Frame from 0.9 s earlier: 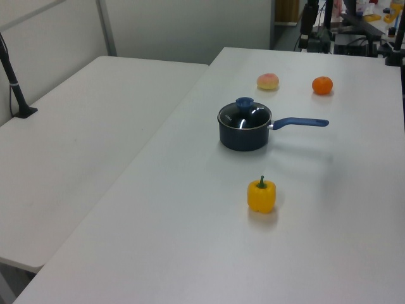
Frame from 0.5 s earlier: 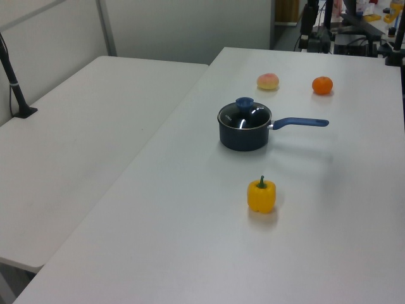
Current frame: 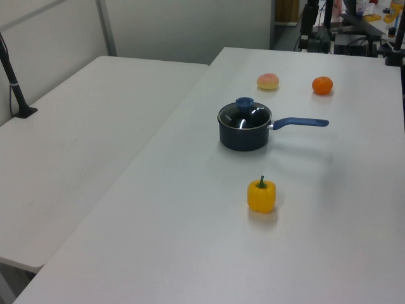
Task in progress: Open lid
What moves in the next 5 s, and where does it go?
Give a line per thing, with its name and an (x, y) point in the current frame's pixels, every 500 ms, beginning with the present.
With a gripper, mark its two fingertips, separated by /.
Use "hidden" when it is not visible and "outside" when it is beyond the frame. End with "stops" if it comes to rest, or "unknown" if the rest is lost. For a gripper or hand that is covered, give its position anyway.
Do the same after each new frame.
glass pot lid with blue knob: (244, 114) (244, 114) (244, 114) (244, 114) (244, 114) (244, 114) (244, 114) (244, 113) (244, 106) (264, 87) (307, 80)
gripper: (305, 39)/(302, 49) (298, 40)/(293, 50) (277, 46)/(270, 57) (264, 63)/(257, 74) (256, 84)/(250, 98) (251, 92)/(244, 107) (247, 96)/(240, 111) (245, 102)/(240, 112) (243, 94)/(239, 104) (263, 73)/(259, 84) (303, 65)/(304, 74)

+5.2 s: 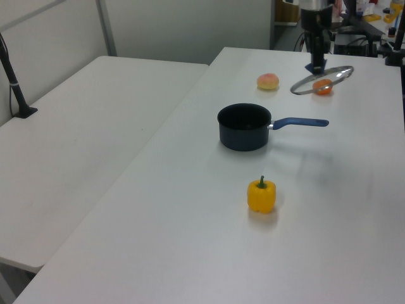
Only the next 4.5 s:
glass pot lid with blue knob: (321, 79) (353, 109) (353, 141) (332, 157) (319, 164) stops
gripper: (313, 66)/(314, 76) (352, 98)/(356, 108) (347, 126)/(349, 137) (325, 141)/(324, 155) (318, 149)/(316, 163) (315, 133)/(308, 154) (309, 93)/(298, 111) (308, 55)/(296, 67) (304, 48)/(302, 59) unknown

